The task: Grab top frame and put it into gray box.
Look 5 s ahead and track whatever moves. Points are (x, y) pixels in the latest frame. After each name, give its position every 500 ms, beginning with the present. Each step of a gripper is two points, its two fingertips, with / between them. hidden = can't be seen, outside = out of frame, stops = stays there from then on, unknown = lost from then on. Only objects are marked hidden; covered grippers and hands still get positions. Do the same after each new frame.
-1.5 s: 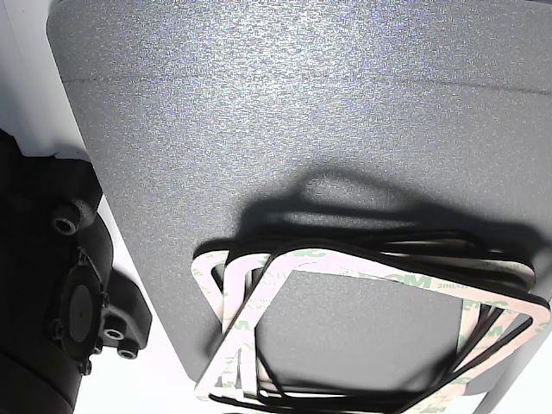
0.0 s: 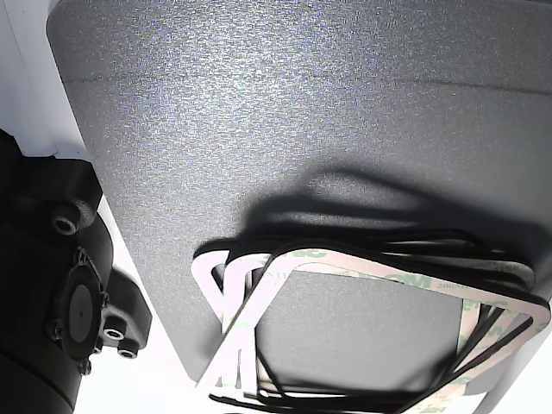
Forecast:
rectangular frame with 3M backing: (361, 340) (361, 340) (361, 340) (361, 340) (361, 340) (361, 340) (361, 340) (361, 340) (361, 340) (359, 340) (366, 353)
black gripper with blue pads: outside outside outside outside (468, 372)/(509, 374) (470, 365)/(507, 366) (472, 362)/(507, 363) (475, 361)/(507, 361) (478, 360)/(506, 360) (479, 360)/(502, 360) (485, 374)/(502, 374)

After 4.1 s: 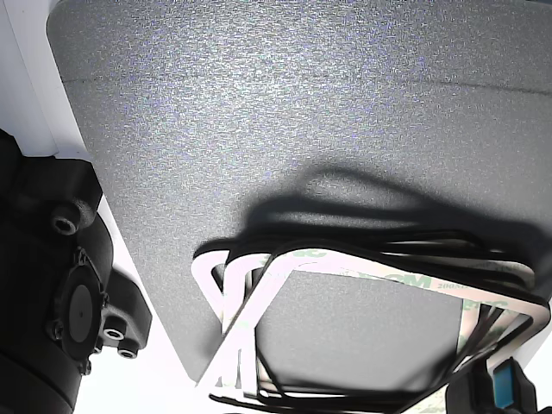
rectangular frame with 3M backing: (361, 340) (359, 340) (368, 356) hidden hidden hidden hidden hidden hidden hidden hidden
black gripper with blue pads: (479, 360)/(506, 360) (480, 361)/(501, 361) (486, 377)/(503, 378) outside outside outside outside outside outside outside outside

